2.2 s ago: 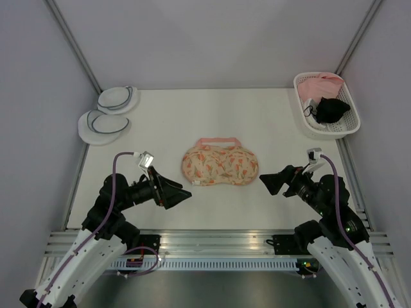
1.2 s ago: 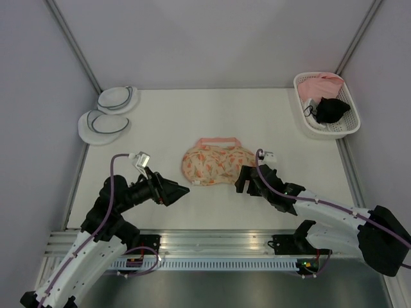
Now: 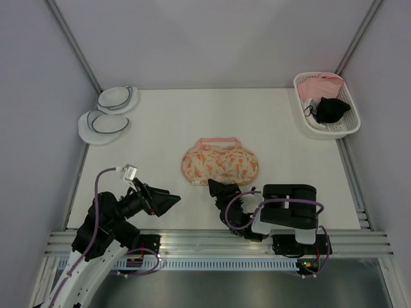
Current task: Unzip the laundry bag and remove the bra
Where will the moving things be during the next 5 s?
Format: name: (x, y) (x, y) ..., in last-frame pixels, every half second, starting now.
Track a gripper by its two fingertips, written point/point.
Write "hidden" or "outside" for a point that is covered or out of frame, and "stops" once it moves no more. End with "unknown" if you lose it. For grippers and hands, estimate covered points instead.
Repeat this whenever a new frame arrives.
peach patterned laundry bag: (220, 163) (221, 162) (226, 154) (235, 137) (218, 155) (219, 173) (217, 177) (216, 179) (218, 178) (219, 174) (220, 168)
robot's left gripper: (169, 191)/(179, 196) (166, 193)/(177, 198) (166, 195)/(176, 199) (165, 195)/(176, 198) (162, 194)/(173, 198) (156, 195)/(168, 196) (174, 200)/(182, 194) (192, 206)/(205, 195) (215, 208)/(228, 196) (224, 193)/(230, 183) (222, 180)/(222, 180)
robot's right gripper: (209, 179)/(216, 189) (220, 167)/(222, 171) (223, 154)/(223, 154) (224, 137)/(224, 137) (217, 170)/(217, 170) (211, 189)/(221, 176) (218, 169)/(242, 160) (228, 167)/(253, 163) (245, 164)/(271, 163) (249, 176)/(273, 175) (238, 193)/(260, 189)

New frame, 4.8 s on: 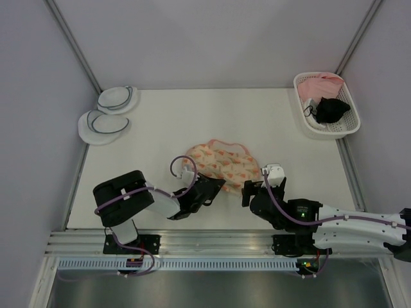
peach patterned laundry bag: (222, 167) (217, 170) (217, 171) (218, 173) (218, 174) (218, 179) (223, 174) (227, 170) (224, 175) (224, 177) (223, 179)
robot's left gripper: (224, 180)/(224, 180) (220, 174)/(220, 174) (217, 178)/(217, 178) (219, 178)/(219, 178) (217, 183)/(217, 183) (209, 182)/(209, 182) (209, 175)/(215, 175) (205, 185)/(218, 181) (201, 204)/(213, 194) (209, 192)/(209, 192) (204, 193)/(204, 193)
robot's right gripper: (243, 189)/(265, 186) (229, 196)/(249, 192) (226, 197)/(240, 195) (227, 197)/(238, 196) (239, 192)/(239, 192) (247, 195)/(247, 195) (241, 201)/(241, 201) (228, 206)/(228, 206) (212, 210)/(212, 210) (219, 212)/(219, 212) (242, 205)/(242, 205)

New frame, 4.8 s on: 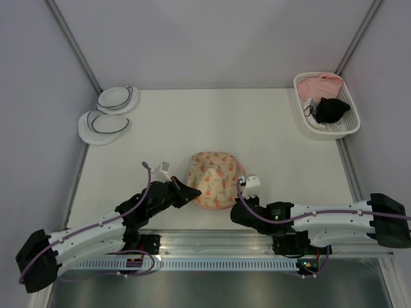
peach patterned laundry bag: (216, 180) (238, 176) (236, 179) (231, 183) (226, 185) (224, 182) (226, 179) (218, 179) (208, 178) (207, 174) (233, 166)
robot's left gripper: (199, 191)/(199, 191) (217, 180)/(218, 180) (192, 191)/(207, 185) (199, 197)/(206, 191) (195, 189)/(195, 189) (185, 176)/(185, 176) (187, 166)/(202, 158) (201, 200)/(215, 191) (207, 189)/(207, 189) (199, 186)/(199, 186) (213, 168)/(226, 165)
robot's right gripper: (237, 207)/(237, 207) (244, 205)/(244, 205) (229, 206)/(229, 206) (208, 212)/(208, 212) (221, 208)/(221, 208) (248, 201)/(248, 201) (242, 204)/(242, 204) (207, 214)/(207, 214) (208, 211)/(208, 211) (240, 199)/(240, 199) (239, 203)/(239, 203)

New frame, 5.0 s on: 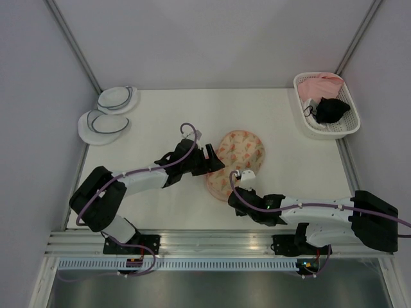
peach patterned laundry bag: (235, 166) (231, 170) (238, 172) (237, 172) (236, 171) (238, 171) (238, 171) (243, 170) (253, 173) (259, 176) (259, 176)
robot's left gripper: (210, 169)/(224, 166) (197, 192)/(210, 185) (214, 190)/(214, 190) (209, 191)/(216, 186) (192, 195)/(201, 188) (185, 201)/(194, 194) (182, 202)/(190, 196) (181, 204)/(189, 197) stops
robot's right gripper: (237, 203)/(237, 203) (218, 205)/(218, 205) (226, 206)/(226, 206) (243, 202)/(243, 202) (260, 194)/(277, 195) (225, 181)/(243, 178) (217, 170)/(221, 169) (242, 155)/(242, 155) (303, 159)/(321, 169) (253, 167)/(270, 170) (243, 165)/(255, 168)

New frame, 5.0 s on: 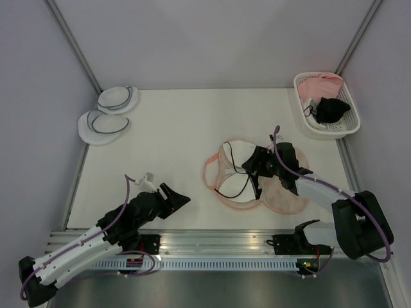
peach patterned laundry bag: (259, 176) (254, 176) (254, 176) (254, 176) (254, 176) (254, 176) (254, 176) (254, 176) (254, 175) (252, 174) (246, 170)
white bra with black straps: (240, 171) (235, 171) (248, 158) (283, 123) (313, 95) (319, 99) (318, 103) (312, 102) stops
robot's right gripper: (243, 165)/(255, 168) (241, 170)/(242, 170) (244, 150)/(244, 150) (286, 97)/(286, 97) (327, 80)/(327, 80) (319, 107)/(319, 107) (314, 110)/(318, 115) (333, 66)/(347, 84) (290, 147)/(309, 160) (293, 182)/(310, 196) (288, 177)/(302, 190)

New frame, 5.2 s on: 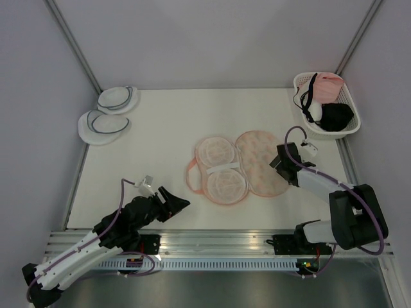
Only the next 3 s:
peach patterned laundry bag: (240, 167) (212, 163) (209, 163) (229, 165) (246, 169) (240, 175) (240, 176)
robot's right gripper: (276, 166)/(289, 177) (249, 162)/(261, 169) (258, 176)/(258, 176) (286, 163)/(286, 163) (237, 177)/(237, 177) (218, 196)/(233, 184) (231, 177)/(249, 168)

